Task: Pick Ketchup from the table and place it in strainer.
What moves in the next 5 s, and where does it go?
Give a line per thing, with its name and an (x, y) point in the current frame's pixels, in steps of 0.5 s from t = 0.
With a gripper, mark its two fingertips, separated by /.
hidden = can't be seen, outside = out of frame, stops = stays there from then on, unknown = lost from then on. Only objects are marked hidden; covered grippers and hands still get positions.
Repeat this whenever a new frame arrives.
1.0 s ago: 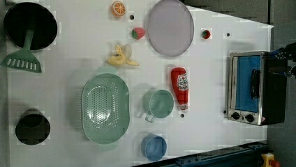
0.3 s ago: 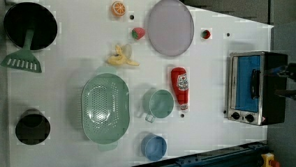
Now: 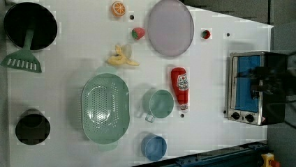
red ketchup bottle: (180, 87) (180, 87) (180, 87) (180, 87) (185, 85) (196, 83) (216, 84) (199, 87) (167, 94) (135, 101) (107, 107)
black robot gripper: (237, 75)/(251, 88) (201, 81)/(217, 82) (183, 86)/(198, 87) (175, 91)/(184, 91) (180, 89)/(188, 89) (192, 86)/(201, 87) (209, 87)/(219, 89) (191, 91)/(201, 93) (159, 97)/(169, 99) (127, 103)/(138, 104) (104, 105)/(121, 108)

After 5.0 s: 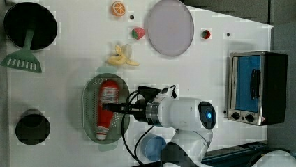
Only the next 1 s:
black robot gripper: (102, 106)/(119, 108) (120, 96)/(138, 100) (178, 76)/(196, 88)

